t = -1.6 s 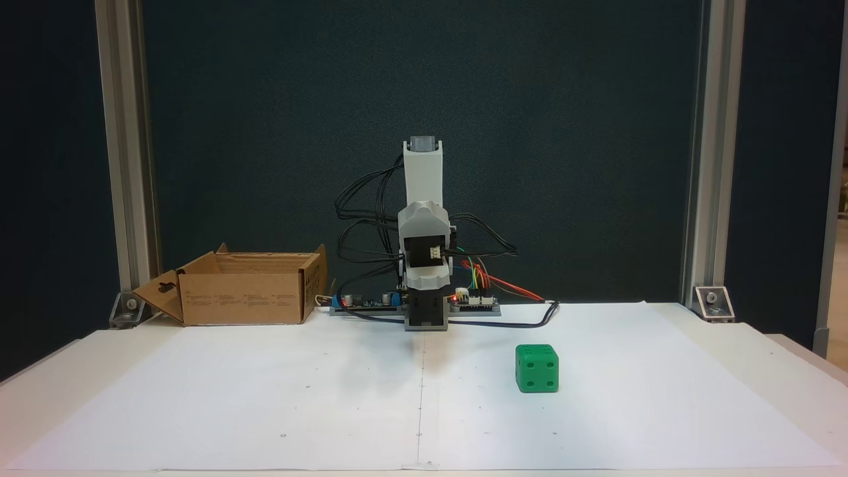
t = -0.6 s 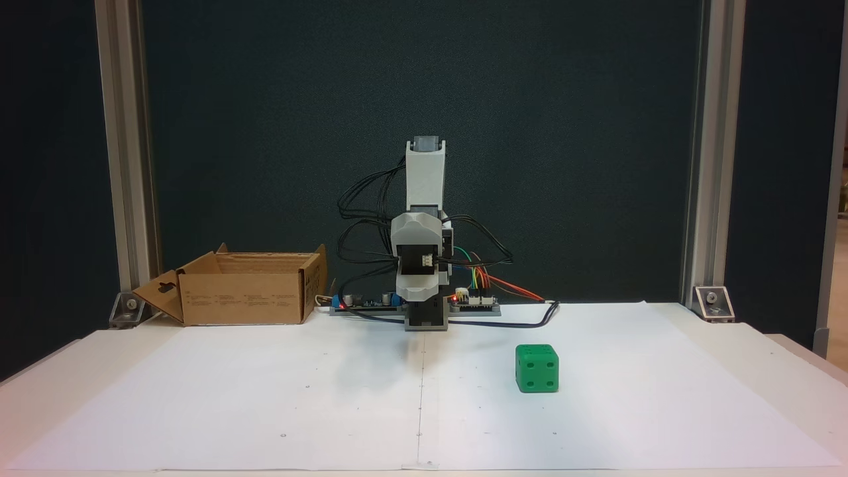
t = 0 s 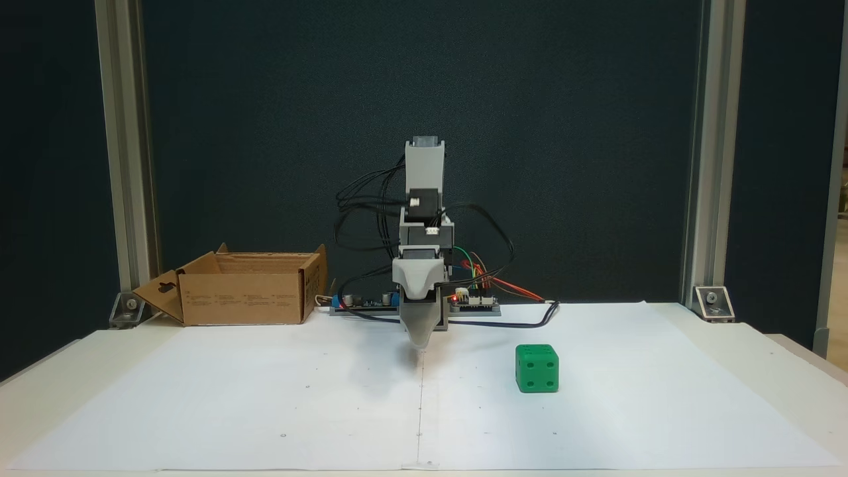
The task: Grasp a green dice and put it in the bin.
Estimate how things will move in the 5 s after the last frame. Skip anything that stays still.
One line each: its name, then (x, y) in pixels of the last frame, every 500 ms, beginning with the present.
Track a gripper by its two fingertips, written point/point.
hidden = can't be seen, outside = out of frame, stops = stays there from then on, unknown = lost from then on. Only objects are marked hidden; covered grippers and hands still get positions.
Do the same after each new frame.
gripper: (418, 295)/(423, 333) (427, 275)/(432, 295) (427, 260)/(440, 256) (487, 243)/(489, 244) (538, 262)/(532, 262) (534, 271)/(532, 267) (547, 287)/(544, 282) (543, 312)/(539, 300) (549, 336)/(545, 320) (545, 357)/(541, 338) (532, 371)/(531, 349)

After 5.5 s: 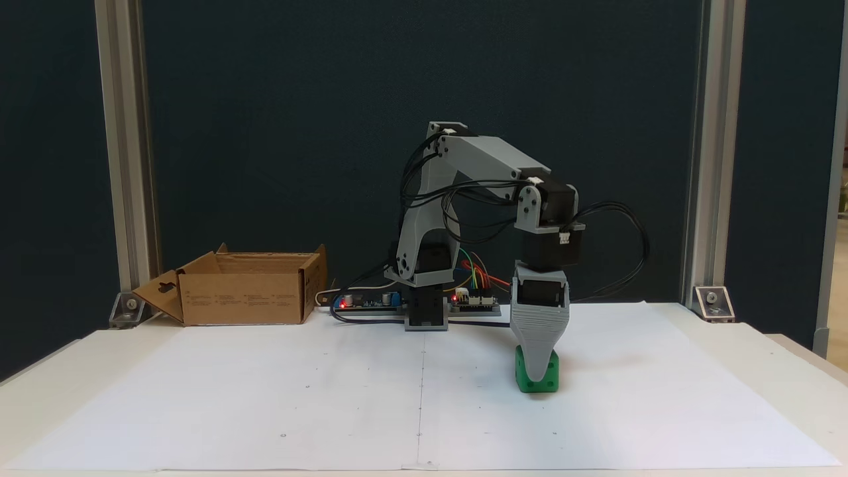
green dice: (537, 368) (537, 368) (532, 357) (528, 347) (513, 254) (416, 225) (285, 198) (256, 228) hidden hidden hidden
gripper: (535, 389)/(534, 364) (535, 394)/(533, 369) (535, 394)/(533, 373) (531, 390)/(531, 377) (528, 261)/(530, 259) (399, 249)/(418, 248) (252, 201)/(277, 209) (239, 245)/(259, 249) (228, 262)/(261, 268) (150, 143)/(189, 178) (275, 75)/(309, 133)

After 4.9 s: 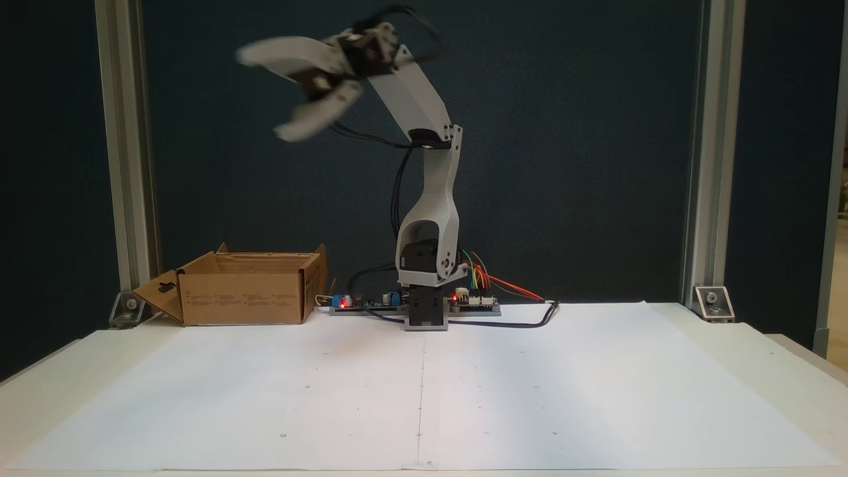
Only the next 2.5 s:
gripper: (220, 49)/(258, 109) (452, 165)/(458, 215) (422, 240)/(434, 287) (419, 233)/(430, 285) (412, 201)/(424, 256) (413, 202)/(424, 256)

